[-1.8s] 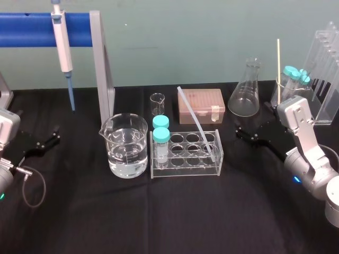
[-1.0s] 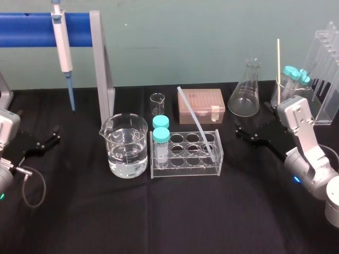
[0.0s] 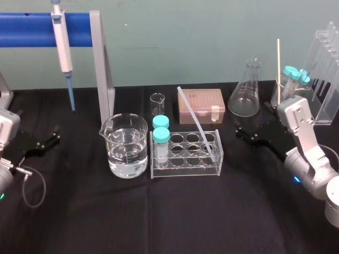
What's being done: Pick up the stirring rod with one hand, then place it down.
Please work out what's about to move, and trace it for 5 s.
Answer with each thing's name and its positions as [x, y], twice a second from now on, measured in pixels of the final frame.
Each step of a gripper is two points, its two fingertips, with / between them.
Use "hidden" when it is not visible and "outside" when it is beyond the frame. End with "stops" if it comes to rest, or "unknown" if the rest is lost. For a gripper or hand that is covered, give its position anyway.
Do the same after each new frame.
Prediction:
robot's right gripper: [236, 120]/[264, 104] [234, 114]/[262, 98] [203, 114]/[227, 93] [189, 110]/[211, 88] [185, 105]/[204, 85] [178, 107]/[196, 89] [176, 109]/[193, 90] [176, 108]/[192, 91] [180, 103]/[189, 94] [185, 100]/[187, 99] [185, 100]/[187, 98]

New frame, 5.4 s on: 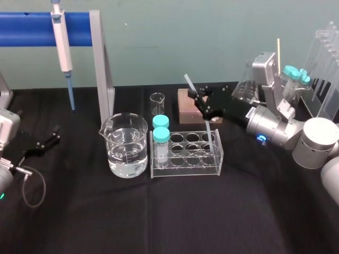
translucent white stirring rod: [203, 112] [210, 82] [218, 74] [228, 79] [230, 83] stops
robot's right gripper: [189, 91]/[190, 89] [195, 59]/[197, 57] [207, 50]/[209, 48] [222, 55]/[225, 53] [225, 57]/[228, 56] stops

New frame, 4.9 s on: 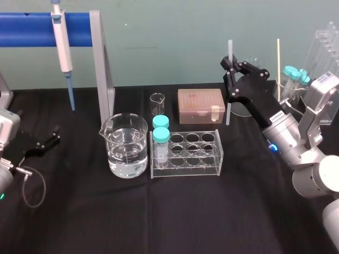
translucent white stirring rod: [230, 83] [230, 83] [223, 85] [212, 93] [207, 100] [204, 106] [203, 111] [202, 115] [202, 119] [199, 123] [199, 123]
robot's right gripper: [225, 57]/[227, 56] [225, 57]/[227, 56] [217, 60]/[220, 58] [203, 68]/[205, 67] [198, 76]/[201, 75] [196, 82]/[198, 80] [194, 88]/[196, 87] [194, 90]/[196, 89] [193, 90]/[196, 88] [186, 92]/[200, 84] [182, 95]/[205, 82]

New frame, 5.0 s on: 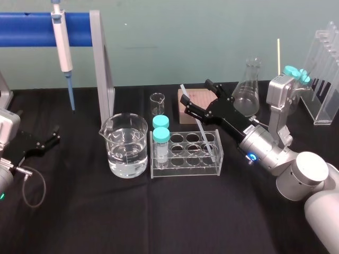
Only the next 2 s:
robot's right gripper: [182, 95]/[205, 82] [209, 75]/[237, 66] [227, 93]/[254, 93] [226, 97]/[253, 96] [226, 96]/[253, 96]

